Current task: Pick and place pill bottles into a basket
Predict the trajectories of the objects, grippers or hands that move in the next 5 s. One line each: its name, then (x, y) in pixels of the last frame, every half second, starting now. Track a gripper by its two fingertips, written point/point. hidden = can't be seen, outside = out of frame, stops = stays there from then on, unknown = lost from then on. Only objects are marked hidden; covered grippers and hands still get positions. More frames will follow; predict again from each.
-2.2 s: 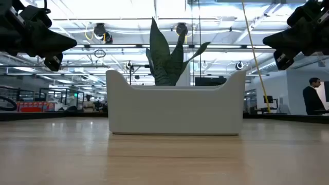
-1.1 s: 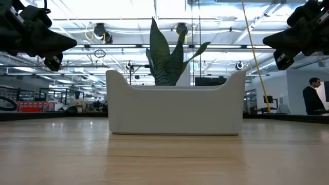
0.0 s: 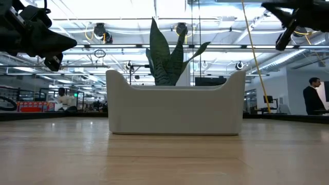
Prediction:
robot's right gripper: (261, 6)/(261, 6) outside (212, 27)/(213, 27) (210, 59)/(217, 64) (214, 74)/(219, 77) (221, 84)/(226, 87) (221, 93)/(227, 96) (219, 95)/(225, 97) (221, 95)/(225, 96) (222, 94)/(226, 96) (222, 67)/(226, 70)

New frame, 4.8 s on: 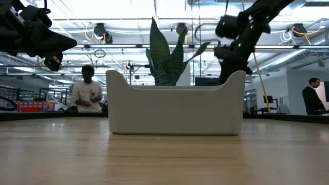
robot's right gripper: (221, 80)/(225, 83) (222, 41)/(226, 47) outside outside outside outside outside outside outside outside outside

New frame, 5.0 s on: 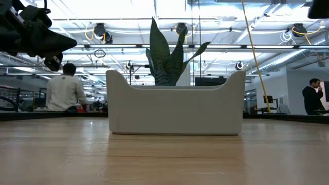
white pill bottle: hidden hidden hidden hidden hidden hidden (267, 24) (226, 17) (207, 33) (201, 65) (210, 104)
robot's right gripper: outside outside outside outside outside outside outside/(286, 18) outside/(223, 6) (210, 14)/(209, 24) (209, 53)/(206, 59) (220, 83)/(216, 85)

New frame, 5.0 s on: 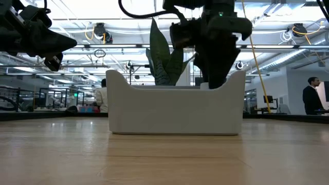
robot's right gripper: (220, 83)/(216, 85) (219, 87)/(214, 90) (216, 67)/(211, 75) (195, 26)/(197, 42) outside (181, 5)/(186, 15) (183, 28)/(186, 37) (164, 43)/(168, 52) (164, 71)/(168, 76) (160, 86)/(165, 90) (164, 90)/(169, 93)

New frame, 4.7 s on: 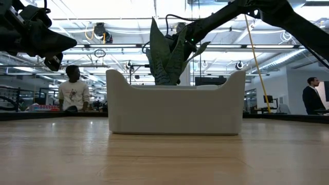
robot's right gripper: (160, 87)/(165, 91) (161, 90)/(167, 94) (162, 96)/(167, 99) (161, 98)/(166, 102) (160, 102)/(165, 105) (160, 102)/(164, 104) (160, 102)/(164, 104) (161, 88)/(164, 90) (165, 60)/(168, 63) (166, 26)/(168, 30) outside

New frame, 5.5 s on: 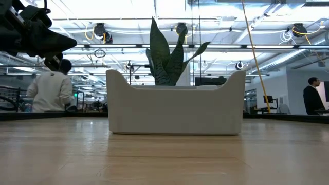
white pill bottle: hidden (174, 4) (187, 42) (204, 79) (209, 96) (206, 100) (203, 103) (201, 104) stops
robot's right gripper: outside outside (184, 24)/(186, 33) (202, 54)/(202, 62) (207, 66)/(205, 73) (204, 69)/(202, 76) (202, 63)/(199, 74) outside/(200, 13) (234, 5)/(234, 15) (252, 18)/(249, 28) (273, 29)/(265, 40)

